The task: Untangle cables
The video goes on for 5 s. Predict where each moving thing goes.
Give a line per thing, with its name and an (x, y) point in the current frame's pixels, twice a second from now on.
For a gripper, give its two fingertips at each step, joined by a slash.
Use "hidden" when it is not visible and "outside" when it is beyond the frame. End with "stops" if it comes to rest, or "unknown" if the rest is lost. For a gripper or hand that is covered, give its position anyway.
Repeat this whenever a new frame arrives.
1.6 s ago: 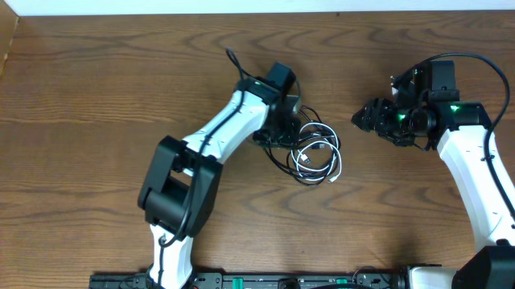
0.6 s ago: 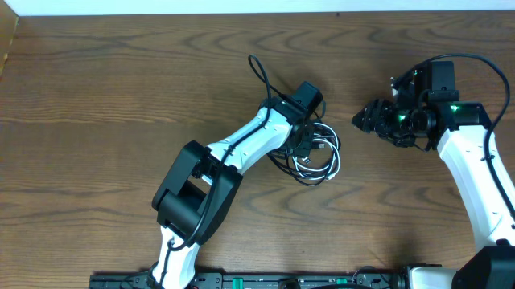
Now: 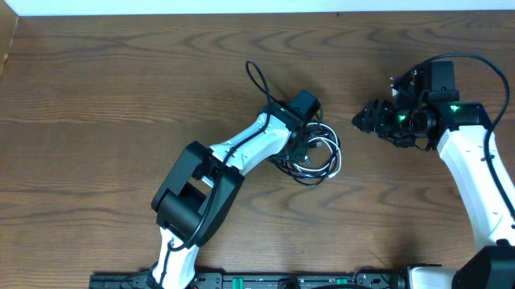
white cable: (318, 151) (316, 141) (315, 131) (320, 132) (327, 136) (334, 140) (327, 103) (333, 82) (371, 76) (395, 51) (373, 85)
black cable with silver USB plug: (306, 154) (301, 153) (296, 153) (303, 150) (313, 146) (323, 142) (316, 127) (314, 121) (335, 115) (370, 93) (369, 122)
plain black cable: (304, 149) (299, 139) (294, 130) (301, 130) (312, 133) (322, 136) (315, 121) (315, 116) (337, 112) (369, 89) (370, 119)
robot's left gripper: (284, 155)/(293, 157) (294, 153)/(295, 153) (300, 102)/(302, 103) (286, 93)/(288, 93) (285, 95)/(287, 96) (239, 99)/(241, 99) (217, 96)/(219, 96) (245, 104)/(268, 109) (296, 115)/(314, 122) (309, 116)/(327, 125) (294, 110)/(321, 118)
robot's right gripper: (354, 120)/(376, 130) (350, 121)/(371, 129) (336, 119)/(355, 125) (317, 121)/(335, 125) (298, 125)/(311, 128) (361, 134)/(361, 134) (349, 114)/(349, 114) (349, 67)/(349, 67) (361, 70)/(361, 70) outside (373, 54)/(373, 54)

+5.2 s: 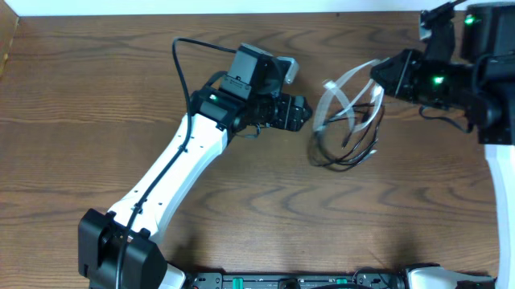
white cable: (351, 100) (312, 136) (318, 136) (318, 136) (316, 133) (305, 113) (283, 89) (272, 84) (239, 108) (197, 112) (185, 98)
black cable with silver USB plug: (347, 141) (327, 144) (327, 144) (327, 144) (327, 145) (324, 157) (308, 186) (290, 187) stops
plain black cable: (349, 139) (336, 138) (336, 138) (336, 138) (336, 139) (333, 149) (315, 175) (301, 177) stops
robot's left gripper: (281, 107)/(309, 112) (270, 106)/(300, 110) (276, 122)/(304, 131) (299, 125)/(321, 137) (320, 148)/(321, 149) (318, 89)/(319, 90) (289, 44)/(291, 45) outside outside outside outside
robot's right gripper: (370, 74)/(374, 75) (350, 72)/(376, 78) (385, 82)/(417, 93) (386, 86)/(418, 96) (385, 87)/(418, 97) (385, 84)/(418, 93) (355, 91)/(382, 94) (315, 105)/(338, 103) (268, 142)/(276, 128) (239, 172)/(241, 162) (226, 183)/(226, 182)

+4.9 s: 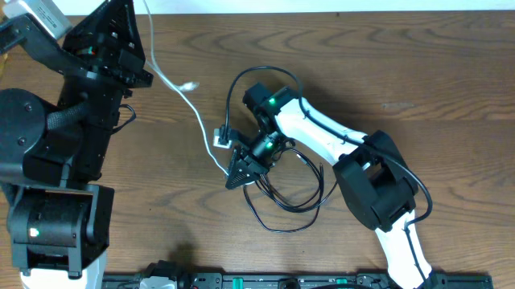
white cable: (183, 96) (194, 109) (241, 90) (314, 91) (365, 107) hidden (507, 90) (487, 91) stops
black cable with silver USB plug: (289, 188) (290, 180) (289, 166) (288, 157) stops
plain black cable: (299, 177) (302, 170) (303, 157) (303, 149) stops
robot's left gripper: outside (151, 42)/(153, 42) (185, 69)/(186, 69) (232, 76)/(250, 75) (268, 82)/(291, 85) (267, 88)/(290, 91) (265, 93)/(288, 96) (263, 95)/(287, 99) (265, 118)/(282, 119) (299, 160)/(314, 169) (306, 173)/(314, 186)
robot's right gripper: (227, 185)/(227, 179) (245, 150)/(245, 150) (325, 75)/(325, 75) (363, 67)/(363, 67) (454, 26)/(454, 26) outside outside (511, 44)/outside (451, 67)/(478, 92) (434, 71)/(464, 93) (433, 75)/(463, 96)

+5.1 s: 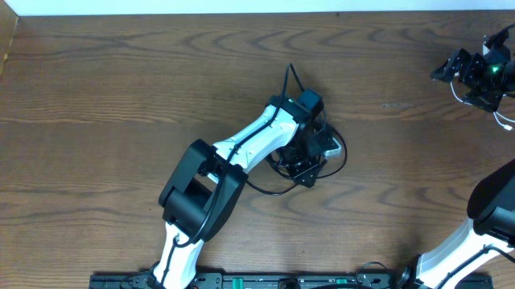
black cable with silver USB plug: (288, 157) (288, 161) (329, 172) (295, 155) (258, 151) (247, 160) (248, 159) (247, 151) (256, 148) (278, 139) (292, 148)
plain black cable: (303, 149) (305, 146) (329, 112) (287, 76) (255, 73) (249, 77) (250, 68) (249, 66) (237, 70) (218, 86) (228, 94)
robot's left gripper: (306, 178)/(311, 186) (324, 147)/(324, 148) (316, 64)/(318, 65) outside outside outside outside outside outside outside (175, 38)/(177, 38)
robot's right gripper: (433, 75)/(463, 96) (424, 75)/(453, 96) (403, 59)/(422, 72) (371, 66)/(396, 69) (331, 80)/(358, 75) (286, 127)/(300, 105) (267, 120)/(272, 109) (268, 106)/(268, 106) (301, 110)/(301, 110) (334, 120)/(334, 120) (395, 122)/(395, 122)

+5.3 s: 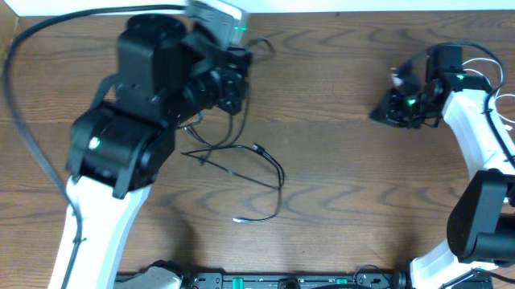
black cable with silver USB plug: (245, 178) (241, 179) (240, 180) (241, 181) (241, 181) (241, 181) (241, 181) (241, 181) (241, 181) (244, 184) (319, 163)
plain black cable: (232, 116) (241, 118) (244, 119) (243, 120) (243, 120) (243, 120) (243, 120) (243, 120) (243, 120) (237, 117) (197, 110)
robot's left gripper: (254, 58)/(256, 59) (257, 73)/(258, 73) (243, 71)/(244, 71) (239, 76)/(241, 76) (239, 78)/(241, 78) (239, 78)/(241, 78) (239, 78)/(241, 78) (239, 78)/(241, 78) (239, 78)/(241, 78) (238, 77)/(239, 78) (160, 63)/(162, 62)
robot's right gripper: (363, 115)/(365, 116) (305, 131)/(315, 125) (291, 139)/(303, 134) (290, 134)/(307, 137) (284, 136)/(302, 142) (278, 141)/(296, 150) (266, 140)/(283, 152) (262, 137)/(277, 152) (257, 149)/(271, 162) (253, 160)/(253, 160) (350, 93)/(350, 93)

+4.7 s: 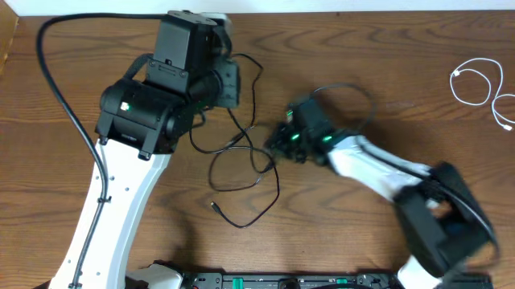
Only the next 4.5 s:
black cable with silver USB plug: (245, 185) (369, 149) (460, 153) (476, 161) stops
plain black cable: (234, 116) (171, 105) (178, 114) (218, 113) (250, 114) (274, 110) (289, 101) (307, 91) (471, 18) (460, 60)
robot's left gripper: (222, 73)/(224, 73) (127, 63)/(129, 62) (162, 59)/(164, 58) (215, 63)/(217, 63) (260, 69)/(261, 70) (280, 69)/(281, 70) (289, 50)/(290, 51) (259, 44)/(274, 46) (252, 50)/(269, 49) (250, 48)/(267, 46)
robot's right gripper: (267, 143)/(267, 143) (424, 84)/(424, 84) outside outside (510, 37)/outside (355, 73)/(370, 50) (305, 88)/(310, 68) (344, 14)/(344, 14) outside (509, 38)/outside

